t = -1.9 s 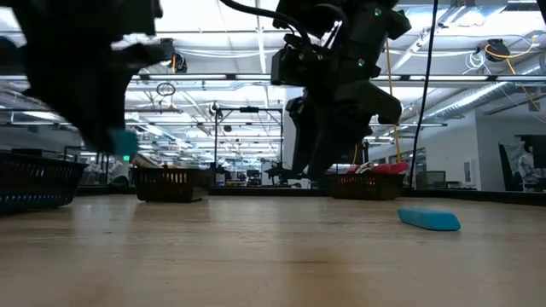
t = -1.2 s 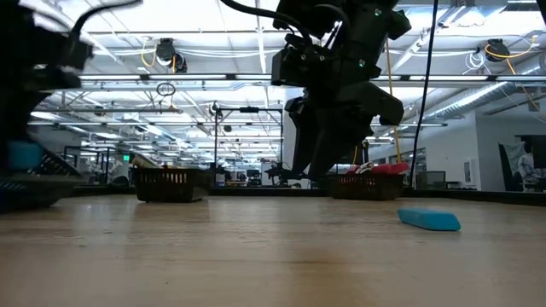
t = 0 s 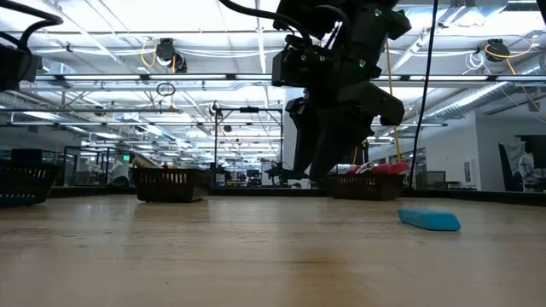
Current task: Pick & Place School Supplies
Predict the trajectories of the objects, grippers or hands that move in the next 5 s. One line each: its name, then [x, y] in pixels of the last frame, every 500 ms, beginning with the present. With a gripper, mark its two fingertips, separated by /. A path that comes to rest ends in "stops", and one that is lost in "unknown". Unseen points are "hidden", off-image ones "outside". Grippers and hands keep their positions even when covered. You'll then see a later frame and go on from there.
blue eraser: [428, 219] [428, 219] [428, 219] [428, 219] [428, 219] [423, 219] [418, 219] [405, 217] [387, 214] [371, 216] [364, 217]
robot's left gripper: outside outside [112, 123]/[94, 119] [216, 167]/[200, 157] [262, 82]/[250, 68] [265, 76]/[255, 61] [265, 77]/[255, 62] [264, 78]/[255, 64] [212, 4]/outside outside outside
robot's right gripper: [313, 178]/[299, 172] [310, 177]/[297, 171] [367, 126]/[344, 125] [464, 154]/[419, 150] [451, 201]/[407, 192] [437, 213]/[389, 196] [440, 259]/[389, 237] [443, 261]/[436, 258] [365, 195]/[364, 195] [358, 180]/[358, 180] [385, 189]/[349, 187]

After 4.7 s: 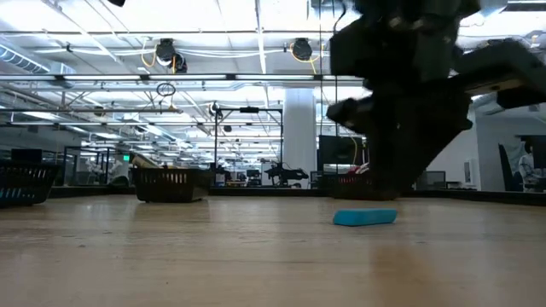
blue eraser: [364, 217] [364, 217] [368, 218] [314, 189] [214, 128] [93, 171] hidden hidden hidden hidden hidden
robot's left gripper: outside outside outside outside outside [121, 46]/[109, 35] [87, 75]/[67, 61] outside outside outside outside
robot's right gripper: [388, 191]/[378, 190] [388, 209]/[347, 205] [374, 253]/[354, 246] [323, 215]/[319, 213] [206, 108]/[205, 107] [124, 58]/[124, 57] [132, 59]/[132, 58] [175, 113]/[174, 113] [278, 174]/[258, 165] [362, 233]/[332, 216] [387, 197]/[359, 181]

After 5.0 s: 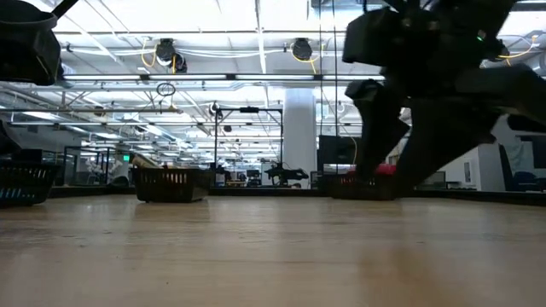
robot's right gripper: [387, 197]/[359, 181] [398, 180]/[371, 163] [398, 174]/[375, 156] [394, 171]/[374, 155] [396, 171]/[374, 155] [412, 172]/[386, 155] [424, 170]/[396, 152] [423, 169]/[395, 151] [418, 166]/[391, 148] stops

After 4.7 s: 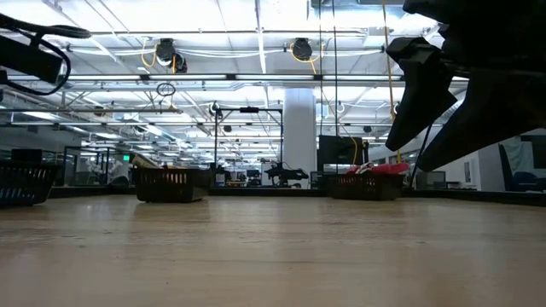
robot's left gripper: outside outside [106, 16]/[105, 14] outside outside outside outside outside outside outside outside
robot's right gripper: [419, 167]/[392, 149] [419, 167]/[392, 149] [353, 97]/[338, 84] outside [488, 3]/[479, 9] [496, 32]/[486, 37] [504, 34]/[494, 39] [478, 40]/[471, 43] [457, 47]/[452, 49] [458, 62]/[453, 65] [459, 71]/[453, 74]

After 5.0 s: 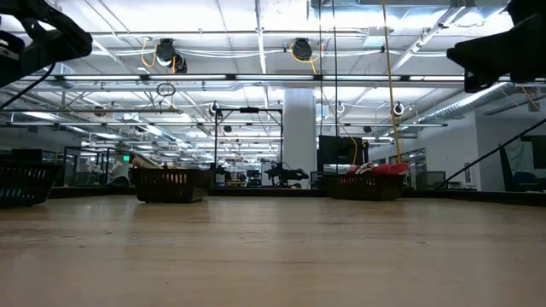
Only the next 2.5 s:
robot's left gripper: outside [6, 16]/outside [61, 43]/[47, 32] [104, 77]/[106, 68] [123, 85]/[131, 78] [188, 11]/[192, 3]
robot's right gripper: [459, 71]/[453, 74] [428, 85]/[424, 87] [421, 92]/[418, 93] [422, 100]/[419, 102] [422, 100]/[419, 102] [420, 105]/[417, 107]

